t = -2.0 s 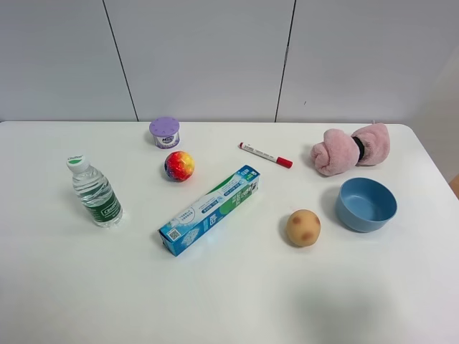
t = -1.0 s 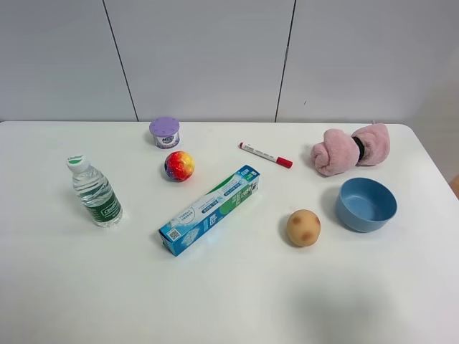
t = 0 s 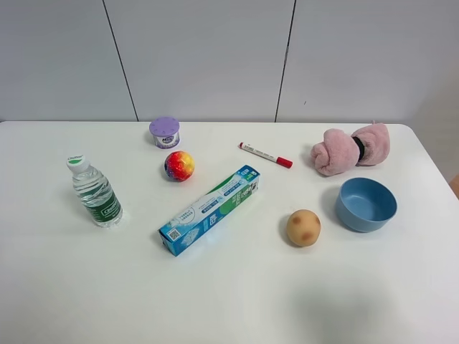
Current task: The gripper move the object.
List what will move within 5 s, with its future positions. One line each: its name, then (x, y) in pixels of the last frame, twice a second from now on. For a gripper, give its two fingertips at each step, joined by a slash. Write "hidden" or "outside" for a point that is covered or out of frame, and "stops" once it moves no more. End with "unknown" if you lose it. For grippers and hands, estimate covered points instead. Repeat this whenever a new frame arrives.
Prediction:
multicolored ball: (179, 166) (179, 166) (179, 166) (179, 166) (179, 166) (179, 166) (179, 166) (179, 166) (180, 166) (181, 167) (187, 148)
black robot gripper: outside outside (108, 93)/(105, 75) (156, 126)/(149, 111) (177, 150)/(173, 136) (181, 160)/(177, 145) (185, 170)/(179, 152) (188, 175)/(181, 155) (189, 179)/(182, 158) (185, 176)/(181, 159) (189, 160)/(186, 140)

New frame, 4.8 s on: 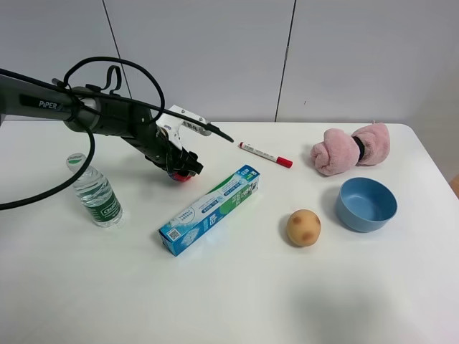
multicolored ball: (181, 167) (194, 128) (234, 162) (262, 206) (256, 229) (254, 239) (253, 244) (253, 245) (233, 249) (191, 258) (172, 267)
black robot gripper: (184, 176)/(181, 159) (193, 142)/(191, 120) (230, 182)/(233, 153) (255, 228)/(263, 195) (250, 247)/(258, 216) (249, 255)/(257, 225) (248, 259)/(256, 229) (248, 261)/(256, 230) (248, 264)/(256, 228) (248, 266)/(256, 225) (250, 253)/(258, 212)

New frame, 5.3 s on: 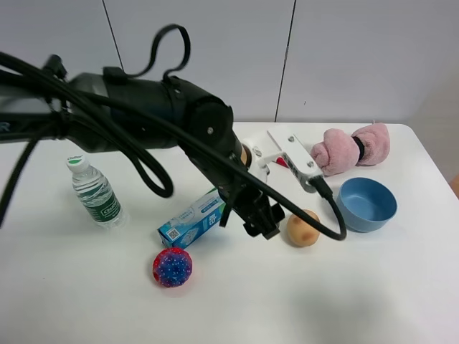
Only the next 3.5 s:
black robot gripper: (252, 235)/(260, 193) (191, 147)/(196, 111) outside outside outside outside outside outside

